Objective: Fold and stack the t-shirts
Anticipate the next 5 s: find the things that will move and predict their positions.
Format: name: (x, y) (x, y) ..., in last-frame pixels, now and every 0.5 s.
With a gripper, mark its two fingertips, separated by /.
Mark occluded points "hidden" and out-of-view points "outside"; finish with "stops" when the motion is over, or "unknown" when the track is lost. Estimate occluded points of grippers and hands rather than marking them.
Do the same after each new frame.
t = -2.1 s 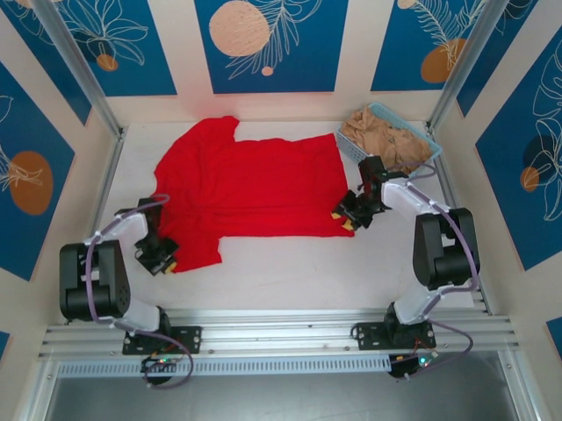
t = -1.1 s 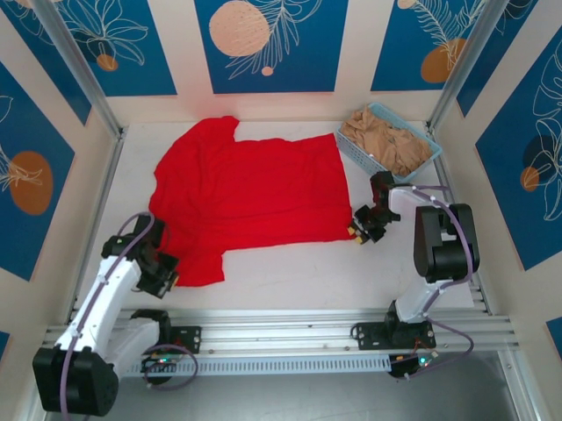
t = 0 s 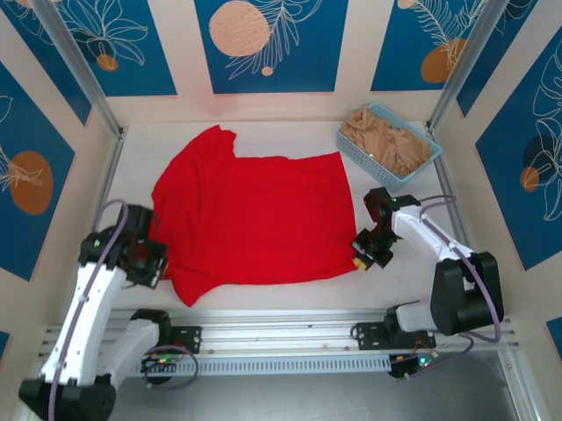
red t-shirt: (248, 216) (248, 204) (247, 200) (247, 197) (247, 195) (247, 195) (247, 195) (247, 195) (247, 195) (244, 195) (249, 206)
robot's left gripper: (164, 269)/(164, 269) (170, 218)/(170, 218) (161, 203)/(161, 203) (161, 191)/(161, 191) (159, 185)/(159, 185) (162, 182)/(162, 182) (137, 210)/(156, 195) (137, 259)/(152, 244) (148, 243)/(152, 238) (141, 235)/(141, 235) (145, 249)/(145, 249)
robot's right gripper: (360, 266)/(360, 266) (360, 232)/(360, 232) (356, 217)/(356, 217) (354, 207)/(354, 207) (353, 200)/(353, 200) (352, 198)/(352, 198) (351, 200)/(361, 210) (348, 235)/(359, 247) (350, 235)/(356, 242) (353, 235)/(353, 235) (363, 248)/(364, 248)

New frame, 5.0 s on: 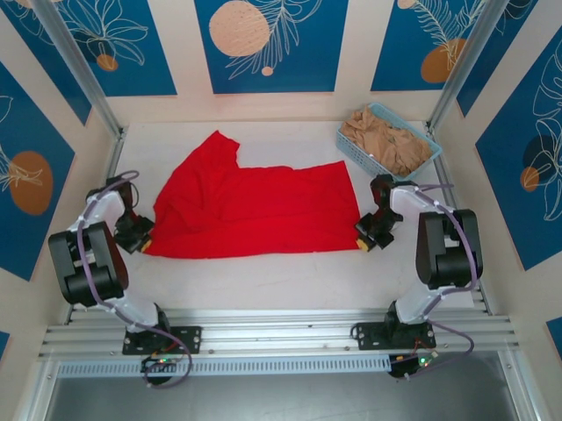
red t-shirt: (249, 206) (254, 223) (256, 224) (256, 224) (256, 224) (256, 224) (256, 224) (256, 224) (248, 228) (243, 232) (243, 232)
robot's left gripper: (145, 248)/(145, 248) (144, 267)/(149, 262) (168, 250)/(178, 236) (198, 254)/(203, 247) (215, 220)/(215, 220) (226, 216)/(226, 216) (217, 197)/(226, 195) (179, 238)/(180, 237) (157, 247)/(158, 245) (163, 173)/(170, 167) (196, 158)/(208, 150)
robot's right gripper: (363, 248)/(363, 248) (369, 262)/(374, 267) (343, 225)/(353, 233) (310, 210)/(319, 217) (315, 208)/(323, 214) (316, 209)/(324, 215) (329, 217)/(335, 224) (342, 227)/(346, 231) (340, 239)/(344, 242) (337, 194)/(346, 201) (329, 174)/(338, 180)

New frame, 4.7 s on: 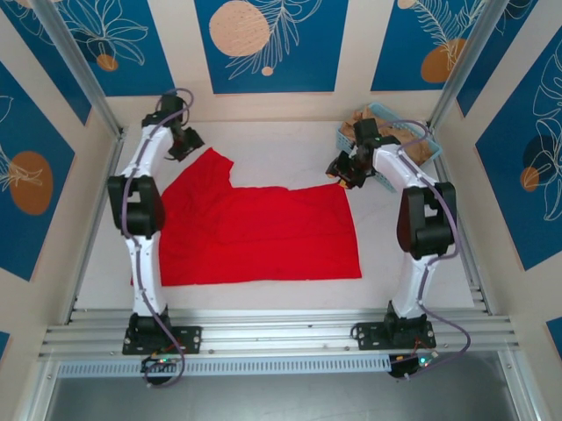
robot's left gripper: (187, 155)/(197, 147) (196, 148)/(208, 141) (202, 151)/(213, 144) (203, 154)/(212, 148) (207, 156)/(210, 154) (202, 159)/(202, 159) (195, 151)/(195, 151) (197, 148)/(197, 148) (195, 150)/(195, 150) stops
robot's right gripper: (330, 176)/(338, 182) (330, 173)/(338, 180) (335, 173)/(343, 181) (335, 170)/(342, 177) (335, 171)/(342, 178) (341, 172)/(348, 178) (338, 173)/(344, 177) (354, 166)/(360, 170) (358, 155)/(365, 159) (338, 173)/(347, 178) (339, 180)/(342, 181)

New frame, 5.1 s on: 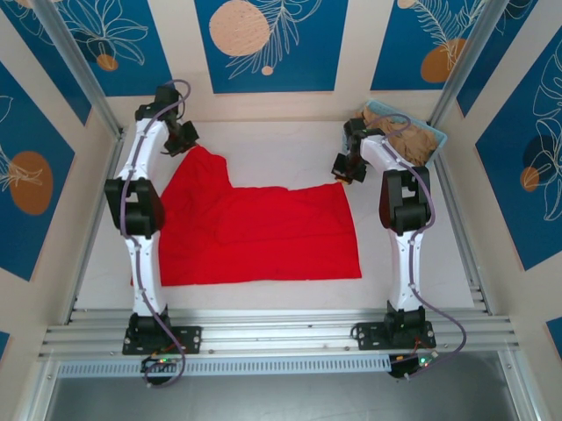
red t-shirt: (241, 231) (240, 231) (240, 231) (244, 232) (245, 240) (247, 248) (247, 250) stops
robot's left gripper: (191, 148)/(191, 148) (188, 148)/(188, 148) (187, 150)/(187, 150) (170, 174)/(170, 174) (147, 218)/(147, 218) (140, 237)/(140, 237) (141, 266)/(141, 266) (144, 272)/(144, 272) stops
robot's right gripper: (340, 181)/(341, 181) (337, 181)/(343, 184) (340, 183)/(340, 183) (340, 180)/(341, 180) (349, 213)/(349, 213) (354, 223)/(354, 223) (357, 239)/(357, 239) (359, 244)/(359, 244) (357, 255)/(360, 257) (352, 248)/(359, 254) (352, 250)/(358, 257)

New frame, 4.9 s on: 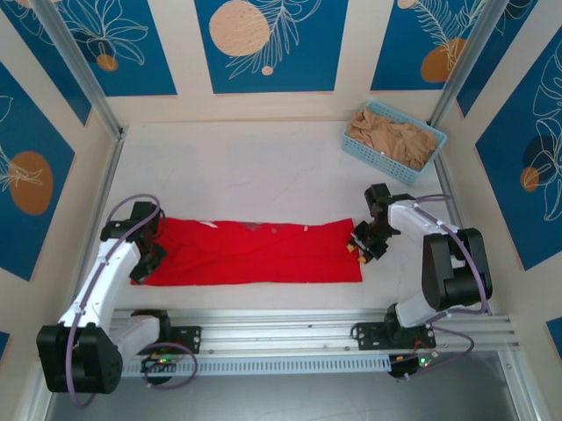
robot's left gripper: (146, 271)/(146, 271) (147, 270)/(147, 270) (148, 269)/(148, 269) (146, 272)/(156, 263) (159, 220)/(173, 208) (158, 224)/(171, 215) (158, 227)/(158, 227) (154, 227)/(154, 227) (147, 220)/(157, 213) (167, 245)/(173, 239) (169, 246)/(171, 244)
robot's right gripper: (352, 251)/(359, 258) (355, 252)/(355, 253) (357, 261)/(357, 261) (356, 250)/(363, 256) (356, 229)/(362, 233) (354, 228)/(357, 231) (360, 231)/(360, 231) (362, 213)/(362, 213) (363, 219)/(369, 228) (349, 247)/(352, 257) (353, 241)/(353, 242)

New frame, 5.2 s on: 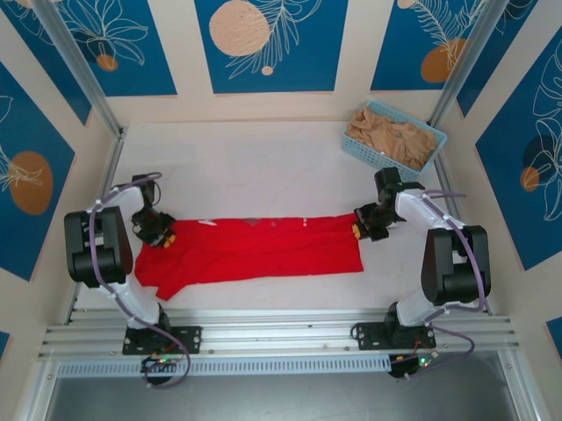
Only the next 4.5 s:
red t-shirt: (243, 250) (245, 250) (248, 252) (248, 252) (262, 229) (268, 218) stops
robot's left gripper: (168, 245)/(170, 243) (166, 238)/(168, 236) (167, 233)/(169, 231) (186, 223)/(188, 221) (209, 212)/(210, 211) (189, 204)/(196, 199) (217, 219)/(228, 216) (227, 219)/(227, 219) (238, 236)/(238, 236) (242, 252)/(245, 251)
robot's right gripper: (357, 234)/(357, 234) (360, 251)/(360, 251) (359, 262)/(364, 269) (335, 235)/(339, 238) (345, 218)/(348, 221) (339, 191)/(347, 197) (307, 201)/(316, 206) (304, 196)/(312, 201) (305, 197)/(313, 202) (305, 204)/(313, 209)

